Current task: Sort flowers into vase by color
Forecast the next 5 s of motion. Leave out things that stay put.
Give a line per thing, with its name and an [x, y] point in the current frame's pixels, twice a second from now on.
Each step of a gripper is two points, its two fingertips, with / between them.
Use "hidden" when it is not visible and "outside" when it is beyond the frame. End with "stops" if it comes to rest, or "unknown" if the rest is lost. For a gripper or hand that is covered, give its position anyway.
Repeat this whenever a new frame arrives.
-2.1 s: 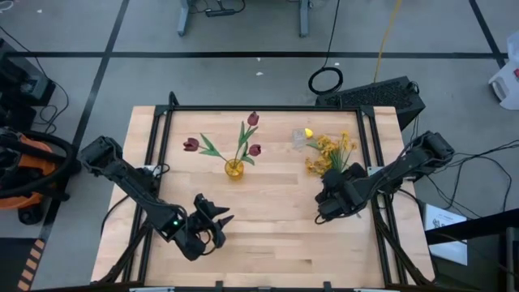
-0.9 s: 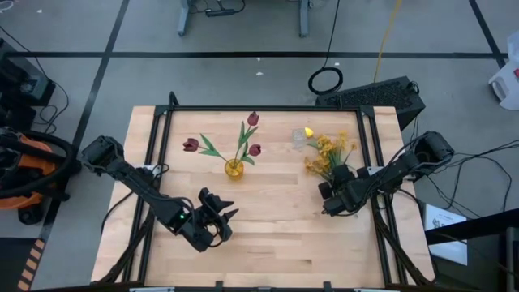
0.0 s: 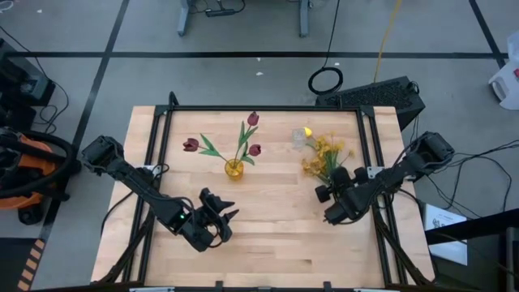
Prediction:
yellow daisy bunch: [332, 159] [332, 161] [332, 161] [331, 160] [330, 159] [322, 153] [312, 155] [298, 177] [279, 216] [270, 210] [264, 207]
robot's left gripper: [235, 203]/[239, 210] [244, 212]/[247, 220] [245, 213]/[247, 220] [246, 209]/[249, 217] [246, 209]/[249, 217] [246, 209]/[249, 217] [249, 213]/[252, 222] [264, 220]/[265, 229] [270, 222]/[270, 232] [271, 222]/[271, 232] [275, 216]/[275, 226]
robot's right gripper: [333, 174]/[333, 174] [327, 179]/[327, 179] [330, 175]/[338, 173] [326, 173]/[335, 171] [331, 169]/[332, 169] [325, 166]/[325, 166] [314, 165]/[314, 165] [305, 190]/[305, 190] [291, 226]/[291, 226] [277, 218]/[277, 218] [272, 217]/[272, 217]

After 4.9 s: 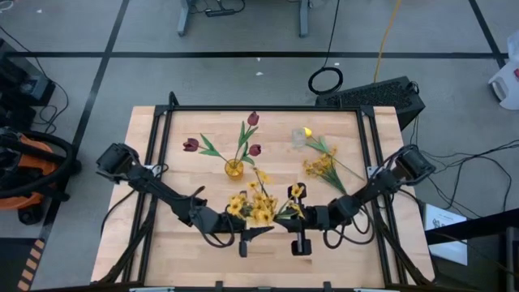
yellow daisy bunch: [265, 208] [261, 205] [259, 204] [261, 207] [263, 209] [265, 210] [263, 209] [261, 208] [271, 195] [292, 155] [301, 115]
robot's left gripper: [273, 217]/[274, 227] [276, 216]/[277, 226] [277, 221]/[277, 222] [270, 224]/[270, 225] [265, 224]/[265, 225] [263, 225]/[263, 226] [263, 225]/[263, 226] [263, 223]/[264, 226] [260, 218]/[261, 232] stops
robot's right gripper: [273, 217]/[273, 217] [270, 214]/[270, 214] [269, 215]/[269, 215] [268, 222]/[268, 211] [268, 226]/[268, 206] [266, 229]/[265, 209] [264, 223]/[264, 210] [264, 218]/[264, 218] [271, 210]/[271, 210] [293, 169]/[293, 169] [301, 127]/[301, 127]

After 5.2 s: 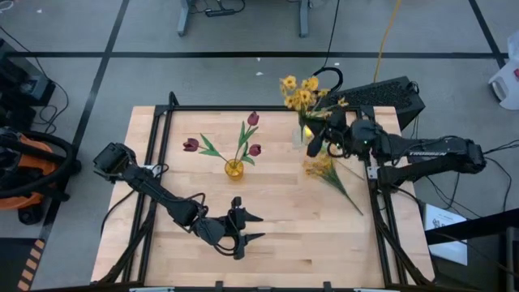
yellow daisy bunch: [303, 99] [299, 93] [298, 89] [296, 89] [293, 93] [291, 99] [291, 103] stops
robot's right gripper: [302, 117]/[302, 117] [298, 109]/[299, 109] [297, 102]/[297, 102] [296, 103]/[296, 103] [293, 108]/[293, 108] [292, 114]/[293, 113] [293, 119]/[295, 118] [294, 122]/[298, 119] [300, 126]/[308, 120] [311, 150]/[319, 143] [326, 172]/[334, 165]

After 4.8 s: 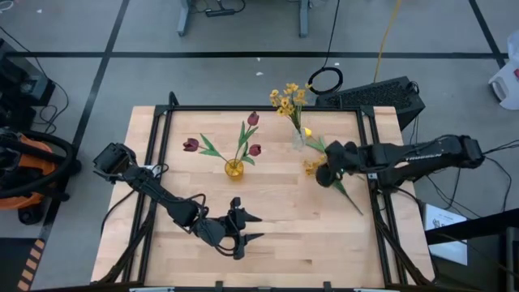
yellow daisy bunch: [328, 174] [328, 174] [328, 174] [328, 174] [325, 176] [319, 182] [311, 189] [301, 198] [302, 203] [304, 208] [301, 211]
yellow tulip: [324, 149] [324, 149] [324, 149] [324, 149] [321, 152] [314, 155] [310, 157] stops
robot's left gripper: [262, 221]/[264, 234] [262, 221]/[264, 234] [263, 220]/[264, 233] [263, 220]/[264, 233] [263, 220]/[264, 233] [263, 220]/[264, 233] [263, 220]/[264, 233] [264, 220]/[265, 234] [270, 217]/[271, 232] [274, 214]/[276, 228] [275, 218]/[276, 231]
robot's right gripper: [318, 167]/[326, 160] [330, 183]/[338, 175] [328, 184]/[339, 172] [329, 185]/[338, 175] [329, 182]/[330, 181] [324, 186]/[324, 186] [318, 197]/[318, 197] [304, 206]/[304, 206] [294, 204]/[294, 203] [294, 214]/[294, 213] [285, 219]/[285, 218]

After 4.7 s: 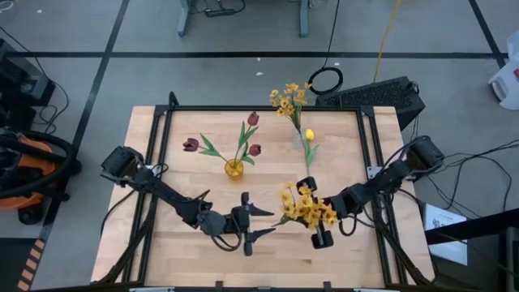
yellow daisy bunch: [304, 210] [298, 212] [296, 213] [295, 215] [294, 217] [293, 210] [302, 189] [318, 158] [328, 134] [329, 125] [328, 122]
robot's left gripper: [274, 214]/[276, 229] [275, 220]/[276, 230] [274, 226]/[274, 227] [263, 229]/[263, 230] [260, 228]/[260, 229] [260, 223]/[260, 228] [257, 214]/[260, 232] [256, 214]/[260, 232] [260, 207]/[264, 223] stops
robot's right gripper: [291, 216]/[290, 216] [283, 218]/[283, 217] [279, 214]/[278, 213] [276, 229]/[272, 212] [276, 227]/[274, 217] [274, 217]/[274, 217] [288, 187]/[289, 187] [308, 153]/[308, 153] [317, 133]/[317, 133] [318, 125]/[318, 125] [319, 123]/[319, 123]

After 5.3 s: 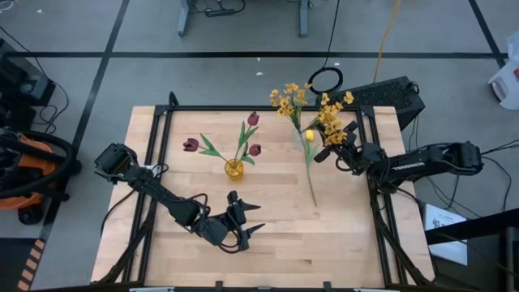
yellow daisy bunch: [327, 122] [324, 122] [325, 121] [324, 121] [323, 123] [322, 126] [321, 129] stops
robot's right gripper: [317, 124]/[317, 124] [315, 125]/[315, 125] [316, 125]/[316, 125] [315, 125]/[315, 125] [314, 126]/[315, 126] [312, 129]/[315, 127] [310, 134]/[316, 129] [309, 141]/[319, 134] [309, 158]/[318, 153] [307, 170]/[314, 164] [300, 175]/[308, 166]

